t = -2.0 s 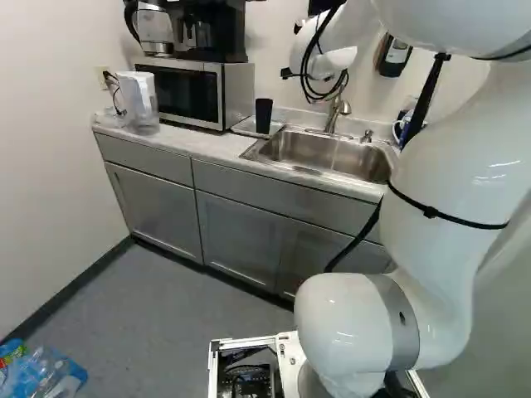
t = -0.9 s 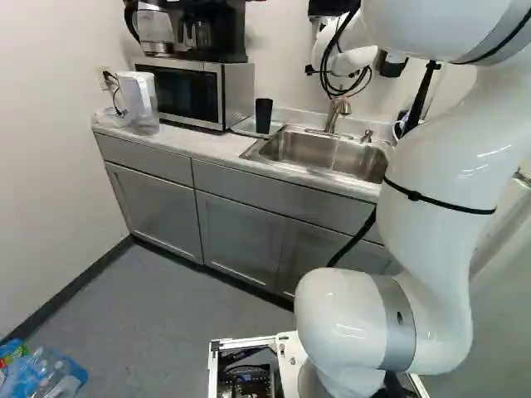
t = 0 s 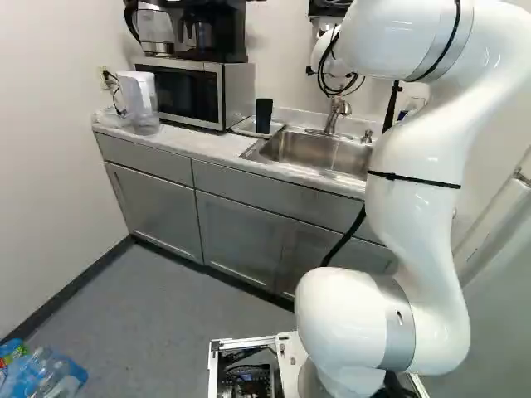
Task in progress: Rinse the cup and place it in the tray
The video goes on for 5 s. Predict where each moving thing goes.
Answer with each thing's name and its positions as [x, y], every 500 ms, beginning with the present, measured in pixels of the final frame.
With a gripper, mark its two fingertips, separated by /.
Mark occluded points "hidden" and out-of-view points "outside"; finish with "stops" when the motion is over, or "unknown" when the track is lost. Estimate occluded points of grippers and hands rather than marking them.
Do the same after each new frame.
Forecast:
black robot gripper: [309, 74]/[348, 76] [310, 77]/[347, 80] [309, 79]/[346, 81] [309, 79]/[345, 81] [309, 80]/[344, 82] [308, 82]/[343, 85] stops

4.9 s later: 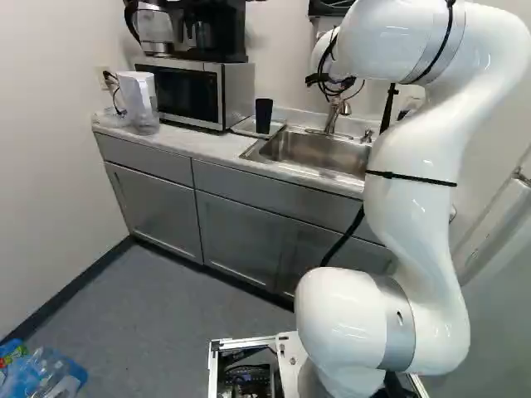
black robot gripper: [308, 84]/[343, 86] [302, 84]/[339, 86] [298, 85]/[335, 88] [298, 92]/[335, 96] [302, 101]/[340, 105] [308, 111]/[347, 115] [316, 119]/[357, 124] [321, 124]/[362, 127] stops

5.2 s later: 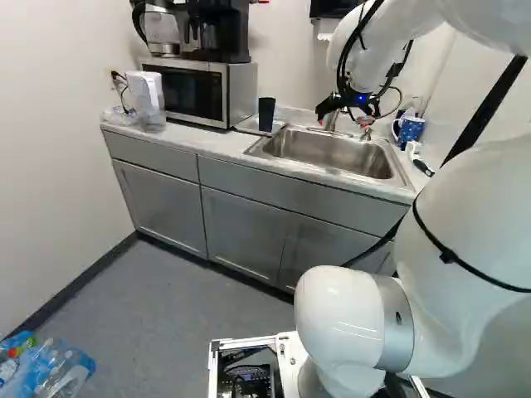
black robot gripper: [321, 124]/[362, 127] [321, 124]/[362, 127] [321, 124]/[362, 127] [321, 124]/[362, 127] [321, 124]/[362, 127] [321, 124]/[362, 127] [321, 124]/[362, 127] [318, 126]/[357, 130] [312, 130]/[350, 136] [302, 139]/[338, 151] [293, 152]/[329, 170]

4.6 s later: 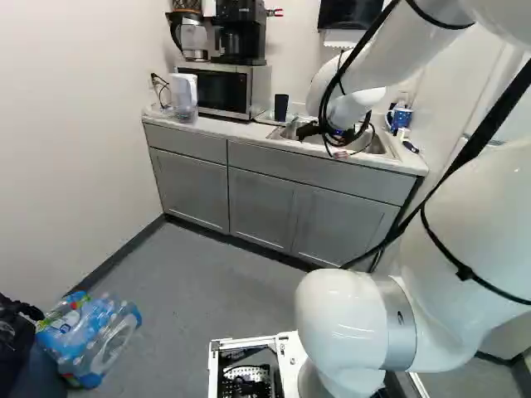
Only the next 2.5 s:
black robot gripper: [300, 142]/[335, 155] [291, 155]/[327, 175] [283, 168]/[320, 195] [275, 180]/[313, 214] [273, 188]/[309, 224] [271, 191]/[308, 229]

